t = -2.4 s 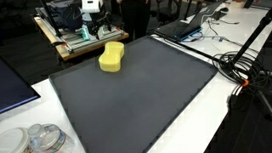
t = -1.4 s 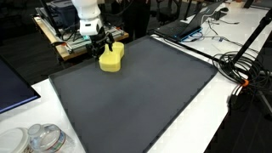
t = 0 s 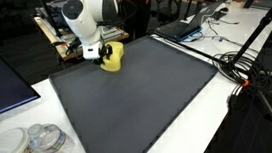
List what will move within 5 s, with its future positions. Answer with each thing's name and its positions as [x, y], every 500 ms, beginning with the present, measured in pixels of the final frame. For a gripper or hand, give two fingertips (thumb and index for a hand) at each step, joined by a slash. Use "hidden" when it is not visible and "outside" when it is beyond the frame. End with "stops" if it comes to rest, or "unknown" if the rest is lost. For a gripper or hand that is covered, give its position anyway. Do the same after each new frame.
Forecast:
yellow sponge: [112, 56] [122, 43] [132, 30] [141, 17] [148, 5] [145, 16] [123, 60] [113, 78] stops
gripper: [104, 64]/[108, 61] [108, 54]/[109, 53] [118, 34]/[119, 33] [127, 17]/[128, 16] [129, 4]/[131, 3] [131, 1]/outside [125, 5]/outside [119, 7]/outside [112, 18]/[133, 15] [115, 26]/[133, 27] [122, 32]/[137, 34]

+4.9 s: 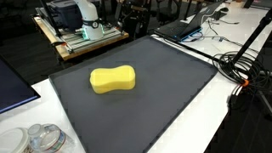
human hand on the left: [122, 1]/[120, 3] outside outside outside outside [122, 1]/[121, 4] [122, 1]/[121, 4] [122, 1]/[120, 4] [121, 2]/[119, 5] [123, 2]/[121, 6] [130, 3]/[128, 7]
gripper: [121, 32]/[136, 33] [127, 37]/[138, 38] [128, 43]/[136, 42] [118, 46]/[126, 42] [107, 46]/[116, 40] [94, 48]/[105, 39] [78, 48]/[93, 39] [64, 54]/[82, 44] [62, 61]/[80, 49] [63, 67]/[81, 55] [69, 73]/[86, 59]

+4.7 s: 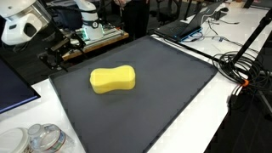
human hand on the left: [126, 3]/[123, 7] [134, 3]/[132, 8] [144, 4]/[141, 7] [149, 4]/[146, 8] [156, 2]/[153, 6] [145, 1]/[142, 5] [126, 1]/[124, 5] [126, 2]/[124, 5] [126, 1]/[124, 4] [126, 1]/[124, 4] [124, 1]/[122, 4]
gripper: [67, 71]/[84, 57] [71, 73]/[88, 59] [81, 75]/[93, 59] [91, 79]/[98, 61] [109, 78]/[110, 61] [126, 76]/[121, 60] [138, 74]/[129, 60] [143, 72]/[135, 59] [144, 72]/[137, 61] [146, 63]/[141, 55] [142, 50]/[139, 44]

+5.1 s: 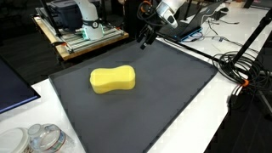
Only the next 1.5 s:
gripper: [141, 48]/[138, 42] [131, 37]/[130, 31] [117, 23]/[119, 18] [103, 5]/[109, 3]

